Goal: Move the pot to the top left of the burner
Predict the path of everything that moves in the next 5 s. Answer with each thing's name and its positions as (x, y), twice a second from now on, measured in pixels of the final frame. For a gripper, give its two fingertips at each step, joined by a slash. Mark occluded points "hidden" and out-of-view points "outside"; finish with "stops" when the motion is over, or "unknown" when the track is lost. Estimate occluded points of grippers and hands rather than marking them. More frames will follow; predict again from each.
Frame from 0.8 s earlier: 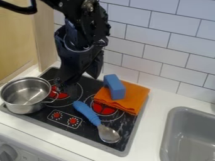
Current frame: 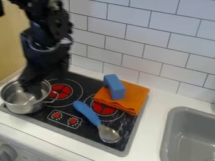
silver pot: (27, 95) (27, 95) (27, 95) (27, 95) (27, 98) (26, 98) (20, 87) (13, 76) (25, 71) (41, 68) (54, 68)
black robot gripper: (39, 99)/(62, 79) (39, 99)/(62, 84) (39, 100)/(62, 89) (40, 100)/(62, 93) (43, 99)/(57, 95) (46, 96)/(50, 94) (40, 85)/(46, 83) (34, 73)/(41, 72) (45, 69)/(52, 68) (60, 67)/(66, 66) (71, 67)/(78, 67)

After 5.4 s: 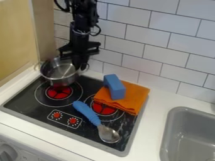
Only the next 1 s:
black robot gripper: (77, 70)/(83, 70) (75, 74)/(86, 73) (73, 78)/(90, 76)

